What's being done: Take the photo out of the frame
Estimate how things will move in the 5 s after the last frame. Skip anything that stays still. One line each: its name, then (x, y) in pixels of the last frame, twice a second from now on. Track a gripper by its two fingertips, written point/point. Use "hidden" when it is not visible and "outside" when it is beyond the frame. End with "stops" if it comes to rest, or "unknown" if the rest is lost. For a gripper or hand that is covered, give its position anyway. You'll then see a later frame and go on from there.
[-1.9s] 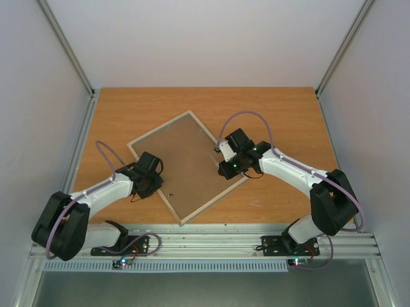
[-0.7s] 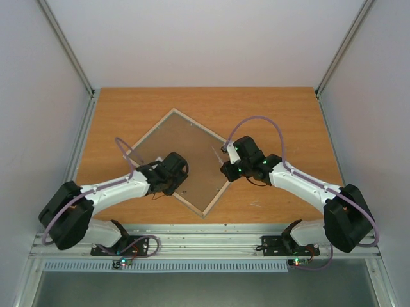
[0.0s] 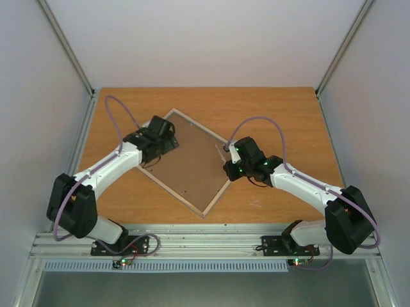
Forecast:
wooden picture frame: (188, 159) (188, 159) (188, 159) (190, 162) (196, 166) (203, 168) (205, 167) (205, 163) (211, 167) (217, 170) (218, 172)
thin clear screwdriver: (222, 156) (222, 157) (221, 158) (221, 158) (220, 158) (220, 159) (220, 160) (219, 160) (217, 161) (214, 162) (205, 162)
robot's left gripper: (152, 151)/(173, 141) (130, 140)/(150, 131) (127, 146)/(145, 134) (130, 153)/(147, 140) (138, 164)/(154, 152) (143, 168)/(157, 161) (146, 172)/(155, 167) (148, 176)/(156, 172) (156, 189)/(163, 186) (166, 196)/(173, 193) (167, 201)/(179, 197)
robot's right gripper: (223, 166)/(225, 164) (223, 166)/(225, 164) (223, 168)/(224, 166) (222, 168)/(224, 166) (222, 169)/(223, 167) (222, 169)/(223, 167) (221, 170)/(223, 168) (221, 170)/(222, 168) (219, 172)/(221, 170) (216, 171)/(217, 169) (207, 169)/(208, 167)

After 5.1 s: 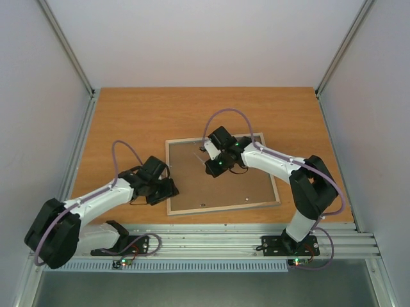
thin clear screwdriver: (202, 162) (194, 165) (188, 166) (186, 167) (185, 169) (184, 170) (183, 169) (182, 168) (182, 167) stops
robot's left gripper: (165, 197)/(178, 192) (166, 178)/(179, 169) (177, 163)/(185, 155) (182, 160)/(184, 158) (184, 161)/(184, 161) (180, 163)/(180, 163) (179, 163)/(179, 163) (179, 163)/(179, 161) (167, 172)/(171, 167) (158, 178)/(167, 174) (163, 183)/(171, 179)
robot's right gripper: (206, 171)/(207, 169) (198, 174)/(200, 172) (190, 174)/(191, 172) (188, 174)/(189, 172) (189, 177)/(190, 174) (187, 175)/(189, 170) (187, 175)/(189, 171) (186, 174)/(187, 172) (187, 172)/(189, 169) stops

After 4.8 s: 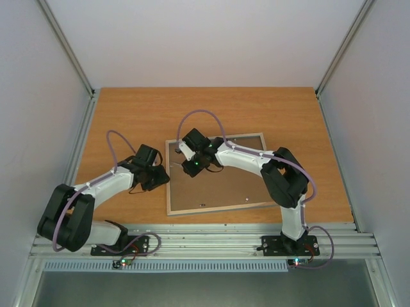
wooden picture frame: (218, 172) (218, 172) (218, 171) (218, 171) (218, 171) (212, 166) (202, 159) stops
thin clear screwdriver: (180, 165) (179, 166) (181, 168) (181, 169) (186, 173) (198, 171) (208, 163) (212, 158) stops
robot's left gripper: (161, 182)/(170, 179) (167, 182)/(171, 180) (168, 181)/(171, 180) (168, 181)/(171, 180) (167, 181)/(170, 180) (164, 183)/(167, 182) (159, 189)/(162, 187) (169, 197)/(174, 191) (156, 185)/(172, 173) (142, 159)/(164, 154) (144, 155)/(162, 152)
robot's right gripper: (184, 170)/(185, 167) (184, 171)/(185, 168) (184, 173)/(185, 170) (185, 175)/(186, 172) (189, 177)/(190, 175) (202, 175)/(203, 173) (211, 168)/(212, 166) (214, 163)/(216, 161) stops

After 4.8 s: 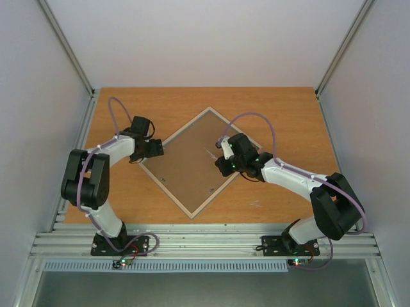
wooden picture frame: (201, 156) (204, 156) (208, 154) (211, 156) (212, 160) (215, 162) stops
thin clear screwdriver: (213, 157) (213, 157) (212, 158) (210, 161) (201, 165) (195, 172) (194, 175) (195, 177) (194, 177) stops
robot's left gripper: (141, 155)/(161, 151) (148, 156)/(161, 153) (156, 165)/(163, 163) (162, 178)/(168, 176) (165, 187)/(170, 185) (172, 191)/(177, 188) (175, 195)/(182, 192) (171, 192)/(181, 189) (174, 192)/(180, 191) stops
robot's right gripper: (215, 162)/(217, 160) (215, 162)/(217, 160) (215, 163)/(217, 160) (212, 165)/(214, 163) (203, 168)/(205, 166) (195, 177)/(196, 175) (197, 180)/(198, 177) (196, 181)/(197, 179) (195, 182)/(196, 180) stops

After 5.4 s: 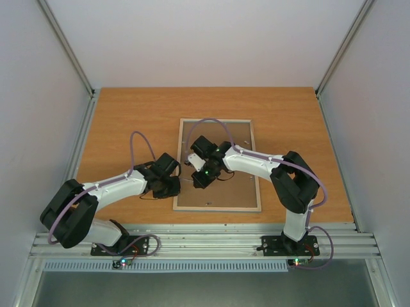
wooden picture frame: (217, 163) (216, 163) (214, 163) (213, 163) (212, 168) (212, 172) stops
thin clear screwdriver: (192, 180) (193, 185) (196, 189) (201, 184) (203, 177) (203, 171) (200, 164) (194, 157) (189, 155) stops
robot's left gripper: (175, 192)/(178, 191) (174, 193)/(177, 192) (174, 192)/(177, 192) (172, 194)/(174, 194) (177, 201)/(179, 200) (167, 206)/(176, 205) (163, 184)/(175, 181) (168, 174)/(178, 172) (173, 173)/(176, 173) stops
robot's right gripper: (195, 187)/(196, 184) (196, 190)/(196, 187) (199, 195)/(200, 192) (204, 189)/(205, 186) (206, 182)/(207, 180) (205, 177)/(206, 175) (201, 168)/(203, 166) (196, 161)/(197, 159) (190, 158)/(191, 156) (188, 160)/(190, 159) (189, 162)/(190, 160)

